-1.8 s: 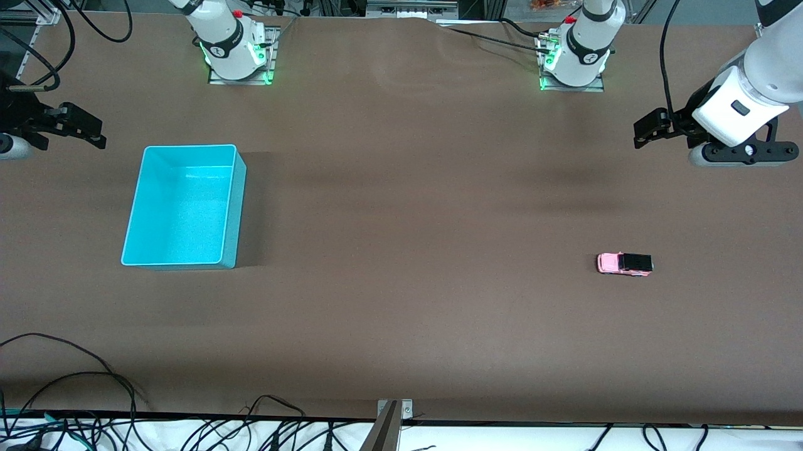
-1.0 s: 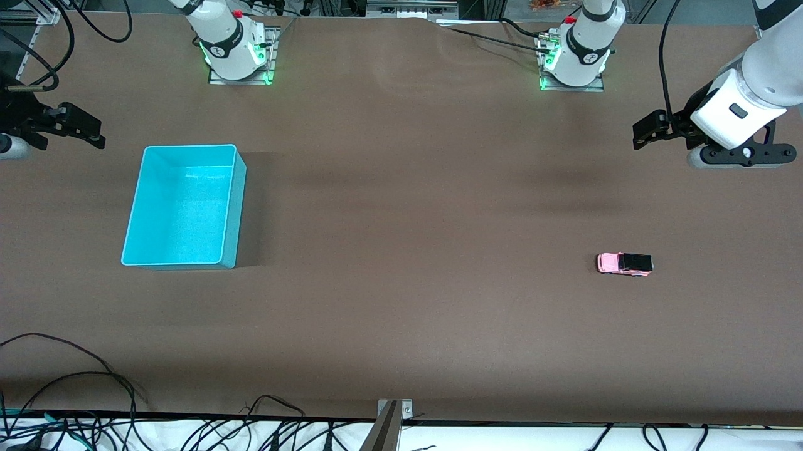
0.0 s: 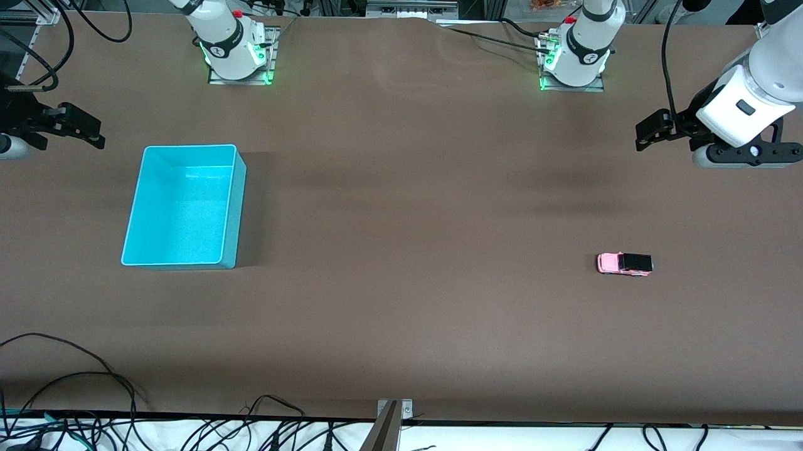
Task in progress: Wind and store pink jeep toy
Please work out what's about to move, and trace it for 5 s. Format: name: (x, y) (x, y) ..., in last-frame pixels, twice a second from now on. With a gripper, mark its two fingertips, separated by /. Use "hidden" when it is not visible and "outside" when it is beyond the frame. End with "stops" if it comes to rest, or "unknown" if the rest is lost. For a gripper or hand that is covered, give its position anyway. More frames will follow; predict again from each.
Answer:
robot's left gripper: (640, 145)/(689, 145) (640, 147)/(689, 147) (639, 148)/(688, 149) (650, 151)/(693, 174) (667, 185)/(698, 221) (644, 228)/(658, 265) (637, 242)/(643, 276) (628, 254)/(631, 286) (631, 250)/(633, 282) (632, 245)/(633, 278) (626, 250)/(627, 277)

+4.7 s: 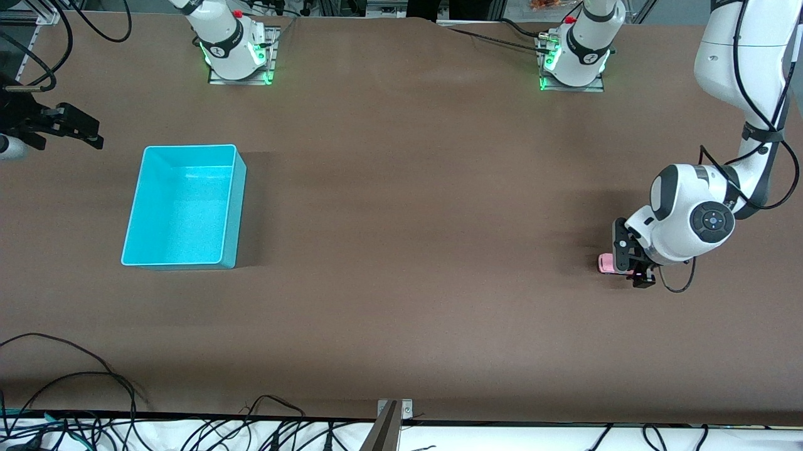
pink toy jeep: (625, 263) (625, 263) (625, 263) (644, 262) (676, 259) (708, 257) (687, 255) (666, 254) (629, 253) (534, 250) (413, 246)
robot's left gripper: (630, 246)/(631, 278) (627, 253)/(628, 276) (626, 258)/(627, 275) (632, 257)/(633, 274) (677, 255)/(678, 272) (709, 248)/(712, 265) (718, 247)/(722, 264) (705, 242)/(709, 273) (750, 225)/(757, 261) (736, 241)/(755, 278) (738, 234)/(765, 270)

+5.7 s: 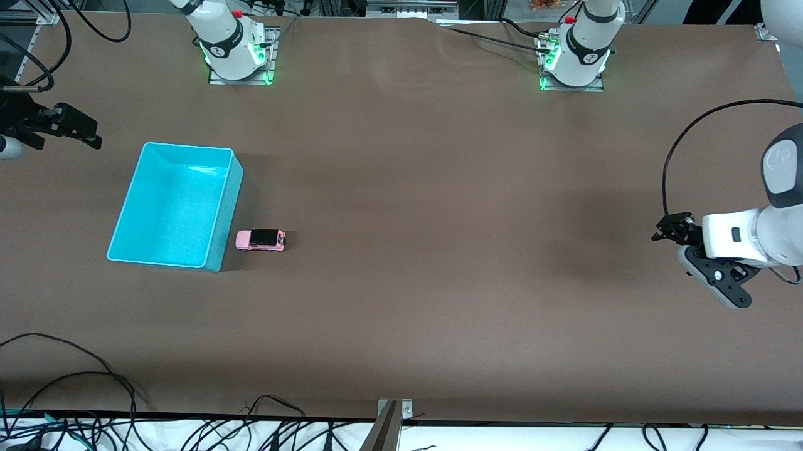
pink toy jeep: (260, 239) (260, 239) (260, 239) (260, 239) (260, 239) (260, 239) (260, 239) (260, 239) (259, 239) (236, 231) (199, 218)
robot's left gripper: (657, 237)/(689, 268) (647, 234)/(684, 264) (676, 212)/(726, 231) (688, 179)/(744, 195) (684, 179)/(739, 187) (677, 177)/(732, 185) (681, 177)/(736, 185) (679, 173)/(733, 181) (674, 164)/(726, 172) stops
robot's right gripper: (44, 145)/(97, 144) (52, 148)/(104, 146) (97, 168)/(145, 152) (141, 205)/(168, 169) (198, 242)/(206, 203) (234, 254)/(237, 218) (251, 253)/(253, 220) (258, 252)/(260, 220) (259, 247)/(260, 230) (250, 249)/(251, 231) (191, 226)/(193, 205)

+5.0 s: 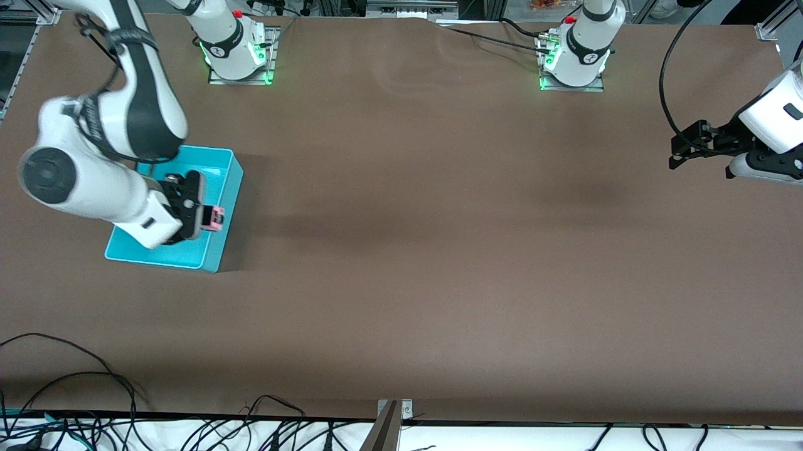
pink toy jeep: (199, 218) (154, 183) (170, 181) (185, 179) (193, 177) stops
robot's right gripper: (191, 226)/(193, 205) (144, 191)/(149, 170) (169, 189)/(173, 170) (180, 186)/(184, 169) (187, 184)/(192, 168) (178, 195)/(187, 164) (123, 206)/(145, 171) (67, 187)/(111, 164) (23, 156)/(77, 152) (31, 160)/(83, 158) (34, 161)/(85, 158)

